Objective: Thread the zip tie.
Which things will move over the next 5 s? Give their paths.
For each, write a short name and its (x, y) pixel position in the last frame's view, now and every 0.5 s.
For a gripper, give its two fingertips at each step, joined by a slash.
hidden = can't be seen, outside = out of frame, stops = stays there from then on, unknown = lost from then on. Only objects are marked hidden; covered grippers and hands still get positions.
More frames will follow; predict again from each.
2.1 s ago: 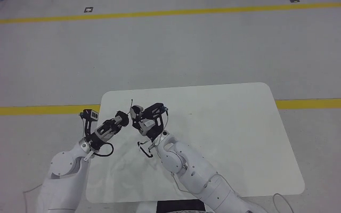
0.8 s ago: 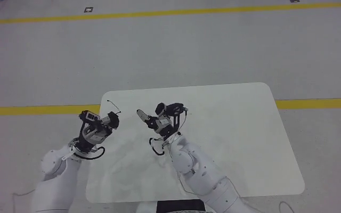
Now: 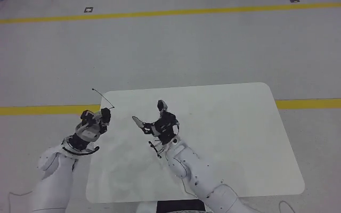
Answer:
robot's right gripper: (130, 119)/(159, 101) (121, 121)/(151, 98) (120, 123)/(150, 99) (117, 120)/(149, 96) (115, 122)/(146, 97) (118, 113)/(138, 97) (120, 116)/(151, 95) (124, 112)/(141, 99) (122, 109)/(130, 103) (120, 110)/(127, 104) (117, 112)/(124, 106)

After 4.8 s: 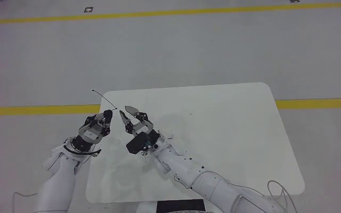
robot's right gripper: (118, 111)/(125, 105) (116, 112)/(122, 107) (115, 112)/(120, 107) stops

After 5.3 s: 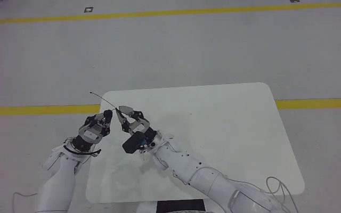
black zip tie: (104, 100) (105, 99) (105, 99) (107, 100) (111, 104) (115, 108) (118, 110) (121, 112) (122, 115) stops
robot's right gripper: (115, 109)/(118, 106) (115, 109)/(117, 107) (115, 109)/(116, 108) (115, 109)/(116, 109) (116, 110)/(116, 110) (117, 110)/(118, 110) (120, 112)/(120, 111) (123, 113)/(123, 113) (125, 115)/(125, 115) (126, 117)/(126, 116) (130, 117)/(146, 103)

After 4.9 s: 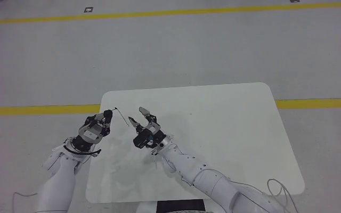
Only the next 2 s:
robot's right gripper: (128, 117)/(138, 107) (140, 115)/(167, 98) (152, 108)/(182, 94) (180, 100)/(212, 91) (180, 100)/(212, 91)

